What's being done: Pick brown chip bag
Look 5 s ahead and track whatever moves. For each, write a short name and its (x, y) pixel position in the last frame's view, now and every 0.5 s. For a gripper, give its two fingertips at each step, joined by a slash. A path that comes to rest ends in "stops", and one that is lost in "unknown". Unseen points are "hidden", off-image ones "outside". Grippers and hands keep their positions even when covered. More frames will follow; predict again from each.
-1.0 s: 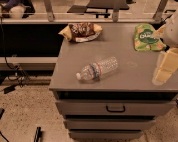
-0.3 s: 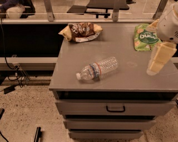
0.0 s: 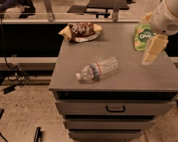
brown chip bag: (81, 32) (81, 32) (81, 32) (81, 32) (81, 32) (81, 32) (81, 32) (81, 32) (81, 33) (82, 32) (86, 28)
robot gripper: (145, 64)/(140, 21) (133, 50)/(126, 10) (120, 41)/(112, 3) (111, 41)/(103, 5) (104, 40)/(97, 6) (101, 40)/(95, 11) (98, 40)/(93, 16) (95, 39)/(92, 21) (94, 33)/(93, 27) (95, 27)/(94, 22) (97, 18)/(96, 13)

